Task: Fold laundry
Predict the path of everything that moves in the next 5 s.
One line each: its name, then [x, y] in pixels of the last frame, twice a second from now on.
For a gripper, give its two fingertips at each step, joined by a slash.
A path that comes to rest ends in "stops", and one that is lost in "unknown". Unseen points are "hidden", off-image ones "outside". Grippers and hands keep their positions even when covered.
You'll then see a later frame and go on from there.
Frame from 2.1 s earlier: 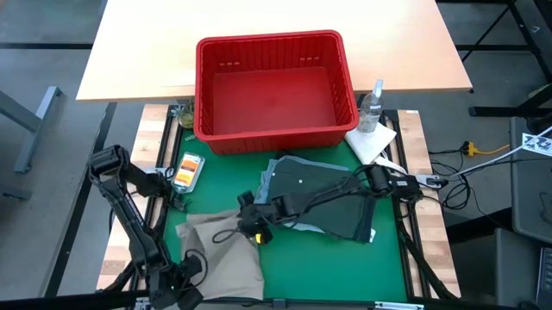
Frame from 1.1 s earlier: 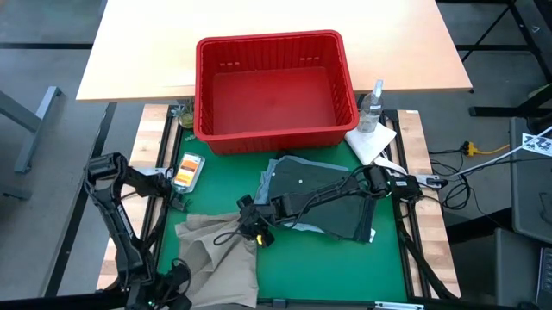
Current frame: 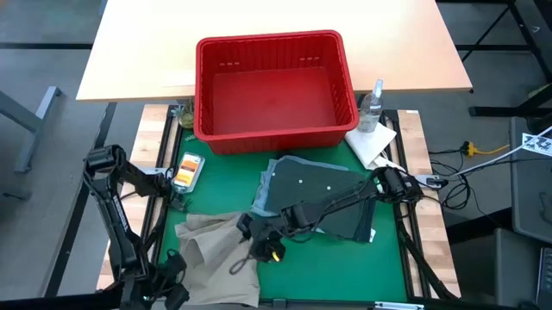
left gripper: [176, 289]/[179, 286] [182, 281]/[186, 278] [188, 274]/[191, 270] [191, 267]/[194, 264] [194, 261]/[198, 257] [195, 258]/[198, 255] [188, 249]/[191, 245] [186, 248]/[190, 245] [184, 251]/[188, 247] [185, 262]/[189, 259] [188, 274]/[191, 271]
right gripper: [247, 241]/[244, 237] [249, 246]/[246, 242] [250, 249]/[248, 245] [250, 249]/[248, 245] [250, 249]/[248, 245] [250, 249]/[248, 245] [246, 246]/[243, 242] [246, 247]/[243, 243] [246, 246]/[243, 241] [243, 235]/[241, 231] [240, 227]/[239, 223]

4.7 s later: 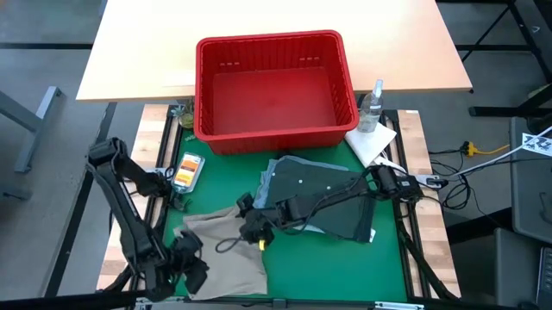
left gripper: [186, 269]/[190, 265] [188, 278]/[192, 275] [191, 287]/[194, 284] [196, 286]/[199, 282] [199, 277]/[203, 274] [197, 269]/[200, 266] [194, 261]/[198, 257] [193, 256]/[197, 252] [193, 252]/[197, 249] [192, 249]/[196, 246] [190, 249]/[193, 246]
right gripper: [241, 229]/[240, 225] [240, 226]/[238, 222] [238, 223]/[236, 219] [235, 220]/[233, 216] [233, 218]/[231, 213] [233, 217]/[232, 213] [234, 217]/[232, 213] [233, 215]/[231, 210] [232, 211]/[230, 206] stops

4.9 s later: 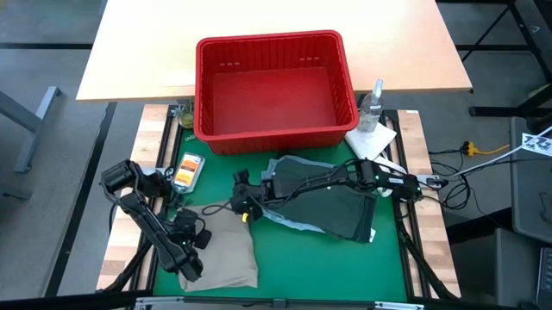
left gripper: [191, 246]/[194, 243] [187, 261]/[191, 258] [184, 276]/[187, 273] [180, 281]/[184, 278] [177, 275]/[181, 271] [173, 263]/[182, 257] [168, 250]/[184, 241] [170, 248]/[187, 238] [174, 244]/[192, 233] stops
right gripper: [230, 206]/[229, 201] [231, 217]/[230, 213] [232, 229]/[231, 225] [236, 238]/[234, 234] [247, 244]/[245, 239] [262, 249]/[258, 239] [280, 250]/[273, 231] [284, 247]/[278, 225] [270, 249]/[268, 229] [263, 246]/[265, 231] [264, 247]/[267, 234]

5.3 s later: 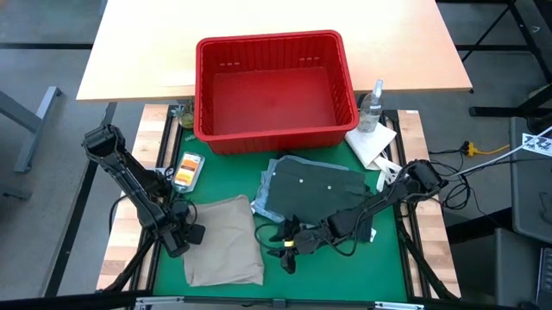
folded beige garment: [219, 242] [222, 242] [222, 241] [222, 240] [222, 240] [225, 244] [227, 247] [229, 250] [240, 239] [254, 226] [267, 212]
left gripper: [179, 242]/[196, 232] [179, 242]/[197, 232] [180, 242]/[197, 232] [180, 242]/[197, 232] [186, 241]/[193, 236] [192, 244]/[196, 241] [198, 245]/[201, 242] [203, 245]/[206, 241] [218, 234]/[220, 231] [235, 222]/[237, 218] [252, 210]/[252, 206]
right gripper: [267, 252]/[269, 239] [260, 252]/[263, 239] [254, 248]/[259, 236] [248, 244]/[255, 232] [247, 242]/[252, 235] [243, 244]/[247, 240] [240, 245]/[243, 241] [236, 245]/[239, 242] [243, 237]/[245, 233] [252, 226]/[254, 222] [263, 215]/[265, 211]

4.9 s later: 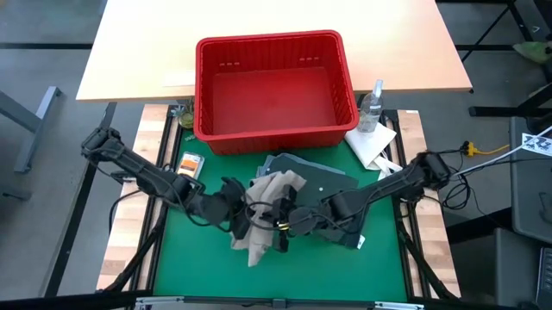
folded beige garment: [265, 214] [277, 204] [287, 196] stops
left gripper: [249, 212]/[250, 208] [261, 200]/[262, 197] [269, 191]/[270, 187] [264, 188]/[265, 184] [260, 186]/[261, 181] [258, 186]/[259, 179] [256, 186]/[257, 176] [256, 187]/[258, 175] [260, 189]/[262, 177] [276, 182]/[277, 177] [275, 180]/[276, 176]
right gripper: [260, 217]/[261, 214] [277, 206]/[279, 203] [293, 197]/[294, 194] [303, 199]/[304, 195] [310, 200]/[311, 195] [312, 202]/[313, 194] [314, 203]/[315, 193] [314, 200]/[315, 188] [313, 189]/[313, 178] stops

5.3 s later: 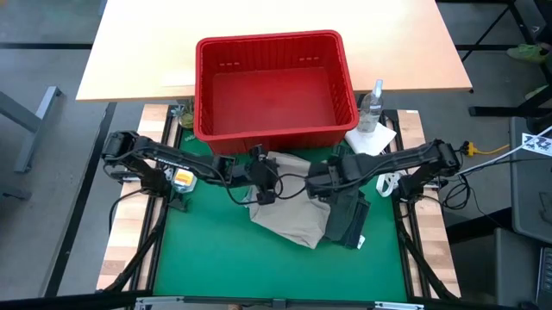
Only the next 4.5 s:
left gripper: [272, 180]/[273, 176] [276, 173]/[277, 169] [280, 172]/[281, 168] [275, 173]/[276, 169] [266, 197]/[267, 192] [258, 216]/[260, 212] [254, 216]/[256, 212] [256, 204]/[258, 199] [267, 183]/[268, 179] [268, 178]/[269, 173]
right gripper: [310, 183]/[310, 178] [309, 184]/[309, 180] [309, 183]/[309, 179] [313, 184]/[313, 180] [311, 214]/[310, 210] [310, 239]/[307, 235] [311, 241]/[308, 238] [311, 233]/[308, 229] [302, 210]/[300, 206] [302, 207]/[300, 203]

